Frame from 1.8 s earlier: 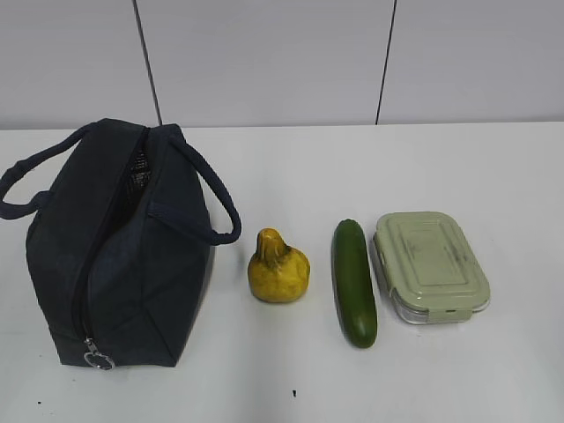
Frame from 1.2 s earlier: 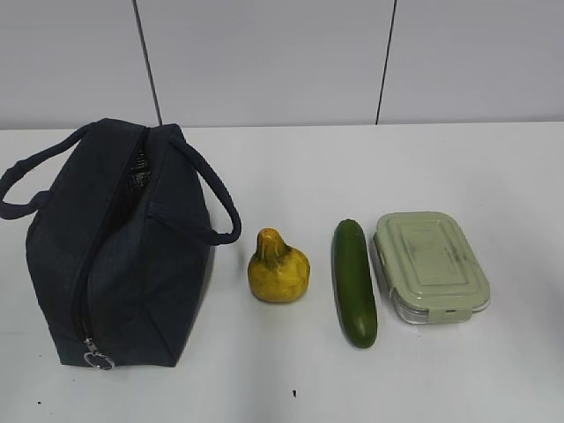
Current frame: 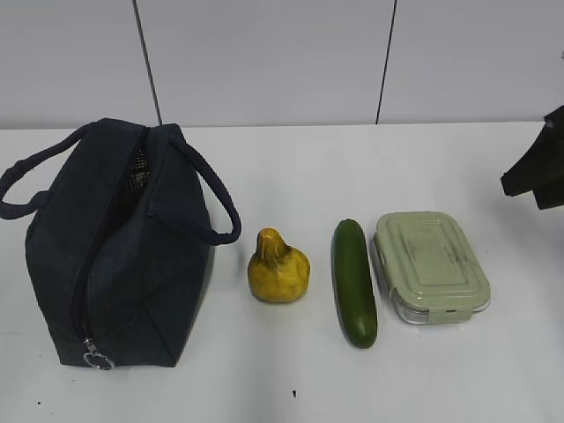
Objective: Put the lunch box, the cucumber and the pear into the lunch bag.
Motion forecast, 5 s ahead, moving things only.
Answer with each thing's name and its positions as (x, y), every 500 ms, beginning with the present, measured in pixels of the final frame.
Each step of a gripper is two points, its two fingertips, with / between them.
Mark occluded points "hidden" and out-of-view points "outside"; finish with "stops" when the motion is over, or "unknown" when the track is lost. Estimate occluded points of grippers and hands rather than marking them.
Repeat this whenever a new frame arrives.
green-lidded lunch box: (431, 267) (431, 267) (431, 267) (431, 267) (431, 267) (431, 267) (431, 267) (432, 266) (431, 265) (433, 258) (435, 248)
robot's right gripper: (508, 188)/(537, 199) (492, 206)/(511, 223) (483, 234)/(502, 250) (464, 248)/(480, 262) (464, 249)/(482, 264) (454, 253)/(475, 272) (451, 252)/(466, 267) (452, 252)/(464, 265) (451, 251)/(463, 264) (449, 245)/(461, 259) (455, 233)/(468, 246)

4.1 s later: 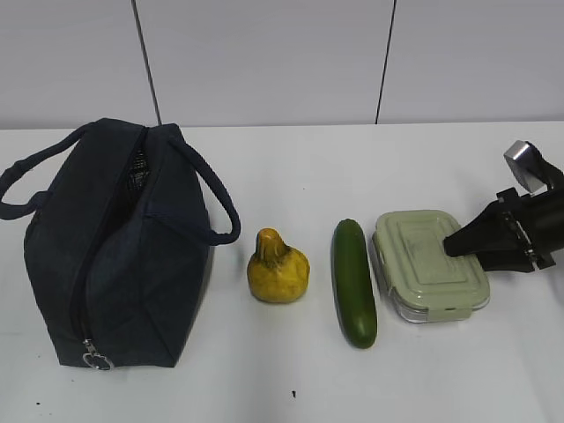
dark blue lunch bag: (119, 245) (119, 245) (119, 245) (120, 245) (121, 245) (122, 245) (122, 245) (123, 245) (124, 244) (128, 242) (131, 243)
green-lidded lunch box: (431, 265) (434, 255) (436, 245) (437, 241) (436, 240) (437, 227) (429, 190) (361, 143) (236, 95) (135, 81) (127, 138)
robot's left gripper: outside outside outside outside/(35, 247) (35, 257)/(65, 255) (64, 261)/(65, 261) (64, 261)/(65, 261) (65, 259)/(67, 259) (67, 256)/(68, 256) (74, 246)/(75, 246) (74, 244)/(76, 243)
robot's right gripper: (451, 250)/(463, 263) (450, 244)/(462, 258) (456, 229)/(469, 242) (455, 225)/(468, 239) (454, 223)/(468, 238) (456, 214)/(470, 230) (461, 174)/(474, 192) (379, 136)/(391, 157) (265, 73)/(277, 100) (171, 58)/(189, 89) (161, 126)/(179, 149)

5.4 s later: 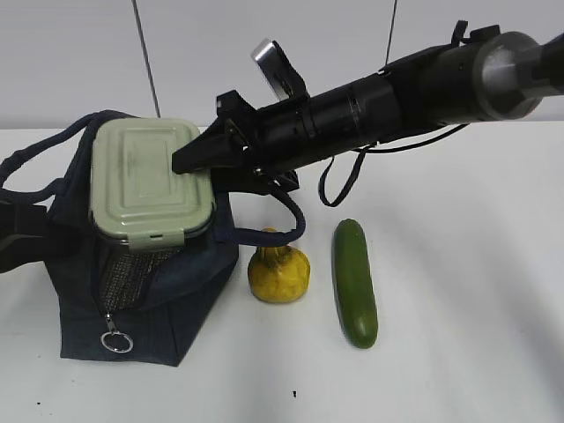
green-lidded lunch box: (152, 184) (185, 207) (150, 222) (145, 234) (141, 242) (138, 246) stops
green cucumber: (354, 283) (354, 283) (354, 283) (354, 283) (355, 283) (355, 283) (355, 283) (355, 283) (360, 284) (367, 284) (365, 271)
robot's right gripper: (183, 164)/(202, 181) (206, 185)/(228, 197) (156, 200)/(181, 208) (156, 210)/(188, 215) (147, 183)/(180, 186) (230, 133)/(262, 125) (283, 121)/(319, 109) (337, 217)/(374, 203) (339, 266)/(374, 252) (341, 281)/(374, 267) (338, 272)/(364, 261)

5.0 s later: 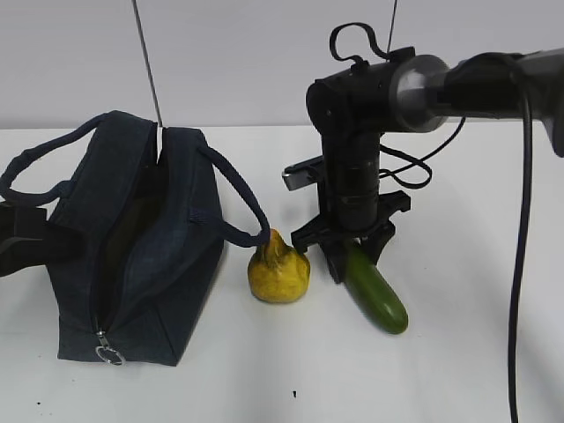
green cucumber: (368, 279) (329, 175) (262, 146) (175, 177) (147, 202) (134, 225) (138, 238) stops
robot's right gripper: (340, 277)/(366, 265) (311, 169)/(339, 160) (204, 99)/(236, 105) (135, 155)/(168, 167) (113, 174)/(142, 191) (113, 164)/(157, 182) (167, 80)/(206, 81) (227, 68)/(262, 62) (273, 169)/(306, 157) (278, 239)/(307, 223) (266, 247)/(293, 231)

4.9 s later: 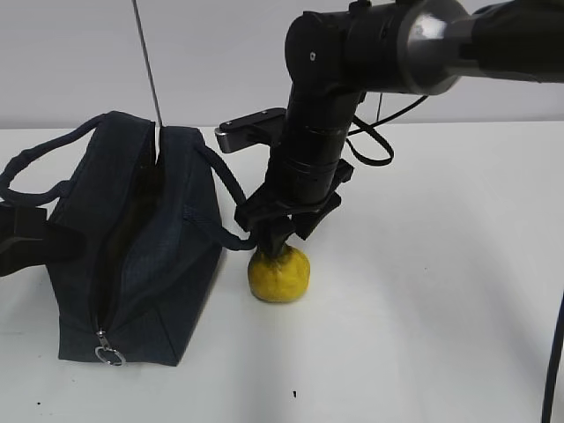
green cucumber: (138, 238) (138, 238) (138, 238) (138, 238) hidden (135, 247) (135, 247) (135, 247) (135, 247) (135, 247) (139, 250)
yellow pear: (279, 269) (281, 244) (283, 219) (237, 134) (152, 143) (145, 178) (159, 208) (154, 214) stops
robot's right gripper: (269, 250)/(297, 234) (259, 257)/(286, 242) (265, 228)/(279, 219) (229, 110)/(247, 103) (140, 101)/(161, 100) (165, 165)/(183, 159) (123, 175)/(164, 168) (134, 121)/(177, 114) (147, 118)/(189, 115) (186, 203)/(225, 195) (203, 212)/(203, 212)

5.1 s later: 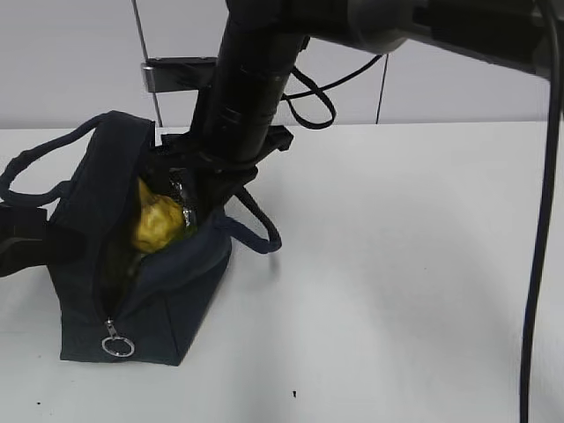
dark blue lunch bag: (137, 241) (213, 227) (263, 225) (277, 231) (280, 233) stops
green-lidded lunch box: (138, 251) (214, 243) (262, 245) (276, 250) (281, 252) stops
green cucumber: (139, 250) (213, 241) (261, 245) (276, 252) (284, 256) (292, 259) (293, 260) (293, 260) (293, 260) (291, 262) (289, 263)
yellow pear: (157, 219) (216, 198) (266, 201) (284, 210) (285, 209) (287, 209) (287, 209) (286, 209) (285, 210) (283, 209) (281, 208)
robot's left gripper: (80, 248)/(81, 247) (144, 212)/(146, 212) (214, 205)/(215, 204) (243, 236)/(244, 236) (234, 240)/(249, 237) (228, 248)/(255, 247) (226, 248)/(253, 249) (229, 255)/(255, 256) (231, 269)/(257, 270) (240, 269)/(245, 269) (242, 269)/(244, 269)
robot's right gripper: (207, 208)/(208, 208) (255, 148)/(255, 148) (345, 160)/(346, 160) (343, 170)/(343, 170) (336, 165)/(346, 160) (317, 171)/(347, 159) (340, 121)/(373, 109) (402, 177)/(428, 166) (364, 307)/(382, 291) (339, 360)/(351, 336) outside/(314, 413)

